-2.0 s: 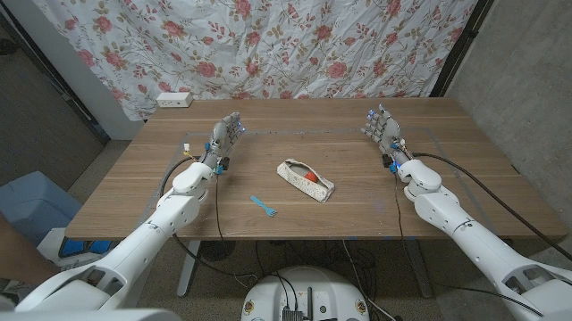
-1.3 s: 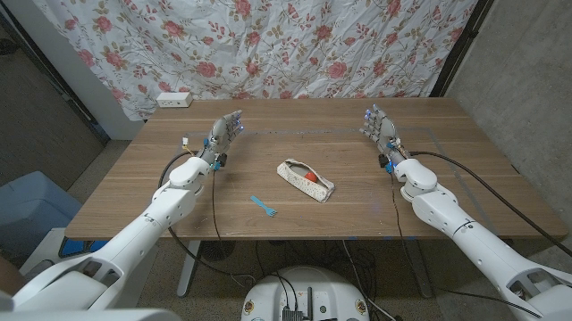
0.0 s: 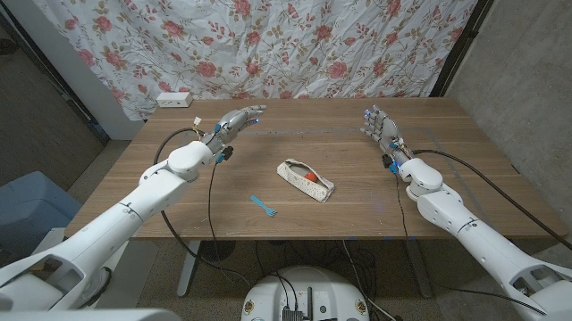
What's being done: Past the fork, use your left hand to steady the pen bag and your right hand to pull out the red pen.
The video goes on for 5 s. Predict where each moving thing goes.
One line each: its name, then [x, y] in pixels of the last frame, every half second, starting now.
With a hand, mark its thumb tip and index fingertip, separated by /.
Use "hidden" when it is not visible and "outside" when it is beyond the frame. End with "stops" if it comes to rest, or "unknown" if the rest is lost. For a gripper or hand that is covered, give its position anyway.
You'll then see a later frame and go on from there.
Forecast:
left robot hand: [259, 120]/[265, 107] [265, 119]/[272, 111] [273, 123]/[278, 115] [281, 130]/[285, 123] [284, 136]/[288, 130] [286, 142]/[291, 137] [289, 147]/[294, 144] [289, 155]/[295, 150] [292, 162]/[296, 157] [295, 165]/[297, 161] [295, 166]/[297, 163]
right robot hand: [361, 130]/[374, 106] [364, 131]/[377, 107] [365, 132]/[379, 108] [366, 133]/[380, 109] [366, 133]/[381, 109] [367, 134]/[382, 110] [367, 135]/[382, 111] [368, 136]/[384, 113] [369, 139]/[385, 115] stops

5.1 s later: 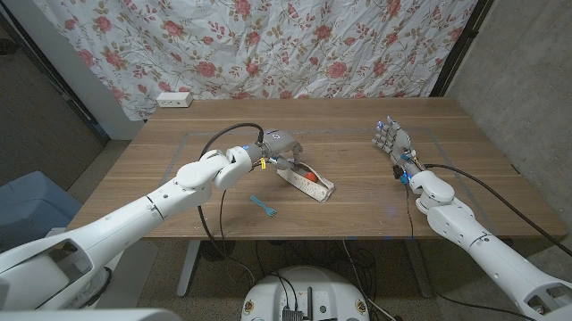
right robot hand: [373, 141]/[389, 117] [373, 141]/[389, 117] [373, 140]/[389, 116] [372, 139]/[388, 115] [370, 138]/[383, 114] [368, 135]/[376, 113] [366, 131]/[366, 112] [359, 129]/[356, 117] [348, 133]/[347, 123] [342, 140]/[339, 128] [338, 147]/[333, 134]

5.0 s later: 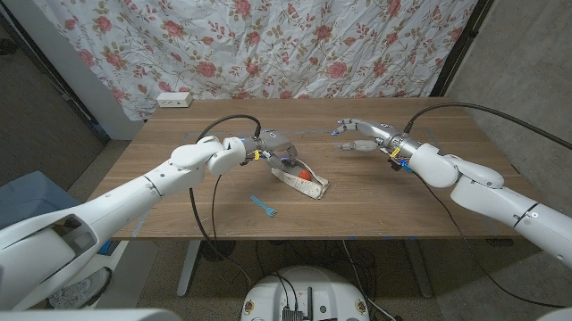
right robot hand: [338, 147]/[333, 134] [333, 153]/[330, 140] [332, 158]/[327, 145] [332, 161]/[326, 149] [330, 163]/[324, 150] [325, 162]/[319, 149] [320, 162]/[313, 148] [316, 164]/[308, 150] [313, 166]/[303, 153] [310, 169]/[300, 155] [309, 171]/[299, 157]

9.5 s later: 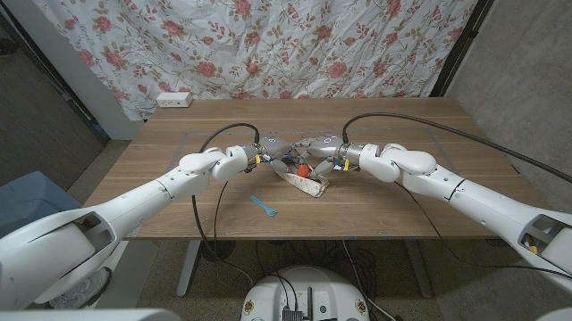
red toy strawberry: [303, 170] [303, 166] [305, 162] [310, 155] [315, 149] [324, 146] [331, 144] [338, 144] [344, 144] [348, 145] [350, 148]
left robot hand: [288, 171]/[296, 166] [288, 171]/[296, 165] [289, 170]/[297, 165] [288, 170]/[297, 165] [288, 170]/[297, 165] [287, 170]/[296, 165] [287, 168]/[295, 164] [289, 166]/[296, 161] [292, 164]/[297, 157] [292, 159]/[296, 154] [290, 154]/[294, 150]
right robot hand: [310, 175]/[301, 164] [310, 171]/[302, 160] [311, 167]/[303, 156] [316, 160]/[309, 148] [321, 154]/[315, 142] [329, 151]/[324, 139] [337, 150]/[331, 137] [343, 150]/[338, 137] [348, 150]/[345, 137] [352, 151]/[349, 138] [353, 154]/[352, 141]

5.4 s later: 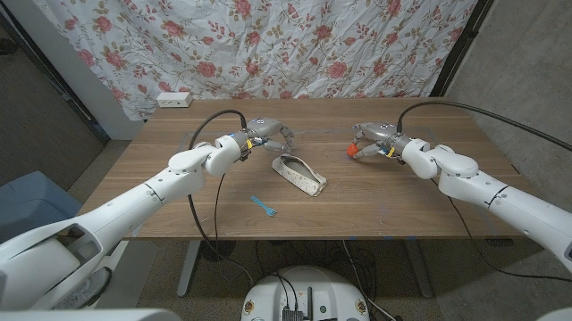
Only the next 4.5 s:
left robot hand: [289, 151]/[291, 146] [283, 145]/[286, 141] [277, 139]/[280, 135] [272, 134]/[274, 130] [270, 132]/[269, 127] [270, 132]/[265, 124] [268, 130]/[262, 121] [263, 127]/[257, 119] [258, 126]/[252, 120] [254, 125]/[248, 119]
right robot hand: [354, 157]/[354, 144] [355, 159]/[354, 145] [355, 160]/[355, 145] [355, 161]/[354, 146] [352, 161]/[350, 143] [350, 159]/[349, 139] [349, 149]/[352, 133] [351, 136]/[355, 127] [359, 128]/[360, 122] [373, 130]/[371, 115]

